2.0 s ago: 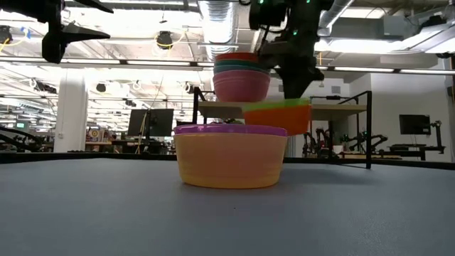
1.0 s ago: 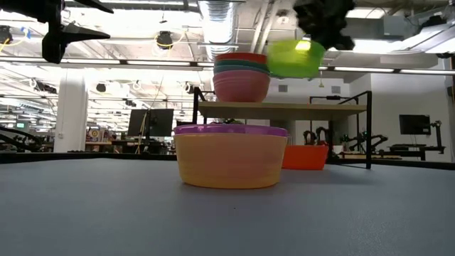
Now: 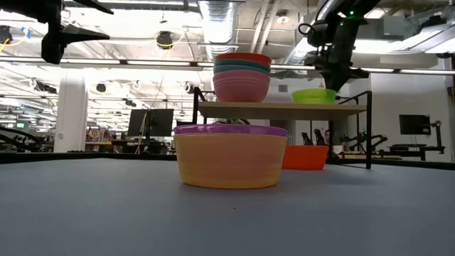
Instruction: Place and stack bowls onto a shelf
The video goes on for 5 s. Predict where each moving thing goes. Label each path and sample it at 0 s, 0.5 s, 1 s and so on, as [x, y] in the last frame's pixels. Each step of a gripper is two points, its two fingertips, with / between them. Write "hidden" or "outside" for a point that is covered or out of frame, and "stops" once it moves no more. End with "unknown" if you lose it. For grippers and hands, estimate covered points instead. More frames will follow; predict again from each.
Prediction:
orange bowl: [303, 157] [303, 157] [303, 157] [303, 157] [303, 157] [309, 107] [315, 58] [321, 50] [315, 79] [314, 88] [315, 95]
robot's right gripper: [329, 99]/[330, 99] [311, 59]/[322, 65] [308, 73]/[309, 80] [300, 132]/[300, 132] [303, 162]/[302, 160] [309, 146]/[309, 146] [309, 13]/[308, 14] [315, 46]/[315, 46] [311, 82]/[311, 82] [313, 90]/[312, 90] [308, 76]/[309, 77]

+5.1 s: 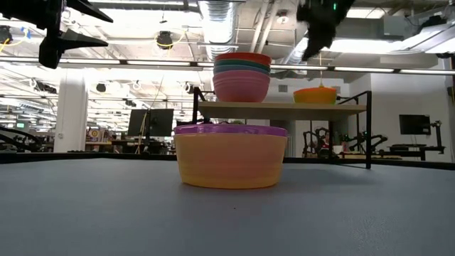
purple bowl: [230, 152] [230, 152] [230, 152] [230, 152] [230, 152] [230, 152] [229, 152] [229, 152] [229, 152] [232, 117] [237, 83]
yellow bowl: [230, 160] [230, 160] [230, 160] [230, 160] [230, 160] [230, 160] [229, 160] [229, 160] [229, 160] [232, 124] [236, 90]
robot's left gripper: [109, 43]/[114, 23] [109, 43]/[114, 23] [109, 48]/[113, 27] [108, 50]/[112, 28] stops
robot's right gripper: [302, 61]/[303, 63] [267, 21]/[265, 29] [232, 55]/[232, 64] [225, 98]/[225, 105] [225, 122]/[226, 124] [224, 127]/[224, 129] [230, 149]/[229, 150] [238, 145]/[238, 146] [238, 139]/[238, 139] [240, 139]/[240, 139] [237, 80]/[237, 80]

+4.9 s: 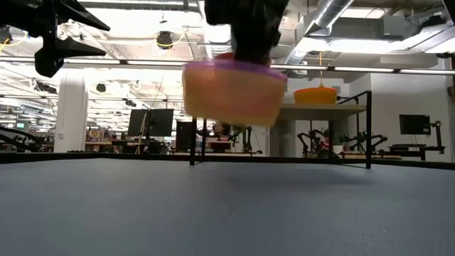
purple bowl: [235, 90] [245, 58] [254, 42] [262, 17] [301, 31] [309, 69] [311, 74] [313, 82] [314, 89] [314, 94] [314, 95]
yellow bowl: [234, 96] [245, 65] [253, 114] [262, 159] stops
robot's right gripper: [238, 89]/[238, 89] [238, 59]/[238, 59] [254, 60]/[254, 60] [265, 34]/[265, 34] [312, 35]/[312, 35] [325, 67]/[325, 67] [328, 72]/[328, 72] [332, 78]/[332, 78] [326, 83]/[327, 83] [325, 80]/[328, 80] [297, 38]/[302, 43]

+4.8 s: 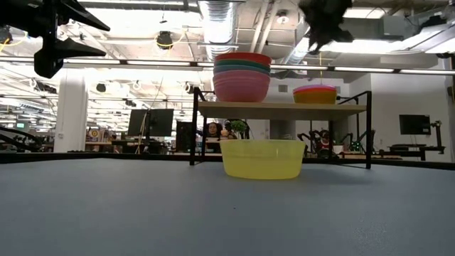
yellow bowl: [262, 159] [262, 159] [262, 159] [262, 159] [276, 159] [296, 106] [314, 45] [314, 61] [314, 77] [314, 91] [314, 92]
robot's right gripper: [309, 52]/[313, 56] [283, 56]/[291, 64] [280, 102]/[292, 110] [282, 134]/[293, 139] [290, 167]/[297, 169] [295, 111]/[295, 111] [325, 51]/[325, 51] [326, 72]/[326, 72] [327, 90]/[327, 90] [321, 85]/[328, 86] [326, 17]/[332, 24]

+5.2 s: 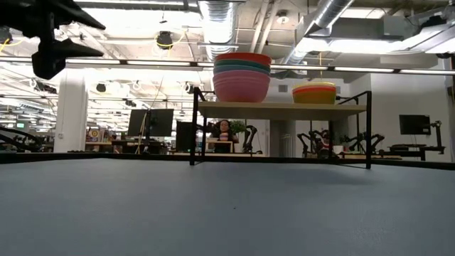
robot's left gripper: [104, 54]/[107, 30] [112, 29]/[110, 5] [97, 18]/outside [95, 50]/[87, 25] [98, 60]/[86, 35] stops
robot's right gripper: outside outside outside/[352, 5] [375, 21]/[363, 38] [373, 43]/[361, 57] [373, 57]/[362, 70] stops

